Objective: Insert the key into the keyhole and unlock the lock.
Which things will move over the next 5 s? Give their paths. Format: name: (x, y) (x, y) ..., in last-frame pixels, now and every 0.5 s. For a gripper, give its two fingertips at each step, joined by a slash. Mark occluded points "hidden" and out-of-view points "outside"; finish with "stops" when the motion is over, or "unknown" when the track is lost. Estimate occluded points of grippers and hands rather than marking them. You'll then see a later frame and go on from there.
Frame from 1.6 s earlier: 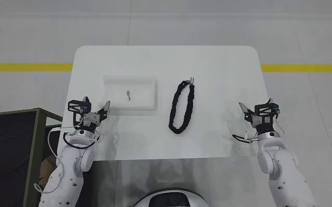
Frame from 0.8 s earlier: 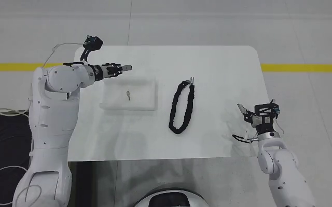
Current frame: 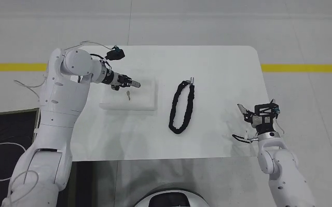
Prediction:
silver key: (128, 95) (129, 96) (129, 96) (125, 91) (127, 76) (126, 78) stops
robot's left gripper: (118, 85)/(140, 85) (127, 90)/(133, 91) (129, 91)/(129, 91) (123, 83)/(124, 83) (122, 71)/(122, 71) (121, 74)/(121, 73) stops
robot's right gripper: (237, 105)/(271, 100) (237, 105)/(271, 100) (237, 105)/(271, 100) (237, 105)/(271, 100) (237, 105)/(272, 100) (226, 103)/(258, 95) (179, 96)/(205, 92) (180, 105)/(204, 105) (182, 92)/(209, 91) (187, 92)/(199, 90) (191, 87)/(192, 87)

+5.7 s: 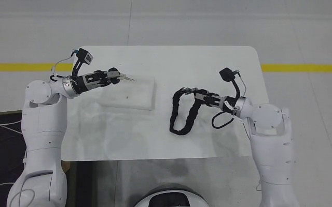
silver key: (126, 78) (135, 76) (145, 74) (153, 77) (161, 84) (163, 84) (164, 86) (167, 90) (167, 89) (167, 94) (168, 95)
black chain lock: (187, 110) (186, 106) (185, 102) (183, 101) (178, 103) (177, 103) (174, 106) (175, 106) (176, 106) (182, 109) (182, 109)
robot's left gripper: (121, 74)/(121, 73) (121, 74)/(121, 73) (128, 65)/(128, 64) (143, 73)/(143, 73) (155, 82)/(155, 82) (155, 81)/(155, 81) (157, 83)/(157, 83) (162, 88)/(162, 87) (164, 92)/(162, 91) (158, 95)/(153, 93) (164, 96)/(164, 96)
robot's right gripper: (196, 95)/(196, 95) (204, 86)/(204, 86) (201, 86)/(201, 86) (195, 87)/(195, 87) (184, 92)/(184, 92) (183, 92)/(183, 91) (180, 94)/(180, 94) (179, 96)/(179, 96) (182, 94)/(182, 94) (186, 95)/(186, 95) (184, 95)/(184, 95)

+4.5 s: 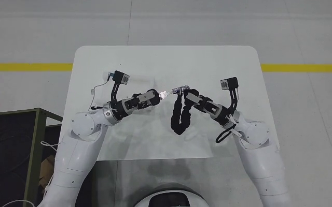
silver key: (167, 94) (168, 95) (169, 96) (169, 97) (168, 98) (167, 100) (174, 96) (185, 90) (191, 90) (199, 84) (198, 78)
black chain lock: (182, 109) (182, 109) (182, 109) (181, 109) (181, 110) (181, 111) (187, 105) (190, 100) (182, 109) (188, 108) (190, 107)
robot's left gripper: (158, 95)/(153, 93) (164, 96)/(164, 96) (165, 96)/(165, 96) (167, 99)/(167, 99) (167, 98)/(167, 98) (166, 99)/(166, 100) (162, 94)/(169, 106) (151, 86)/(171, 118) stops
robot's right gripper: (186, 95)/(186, 95) (184, 95)/(184, 95) (184, 96)/(184, 96) (187, 96)/(186, 96) (185, 96)/(185, 96) (183, 98)/(183, 98) (195, 88)/(195, 88) (196, 88)/(196, 88) (199, 90)/(200, 89) (207, 85)/(229, 79) (214, 83)/(245, 77)

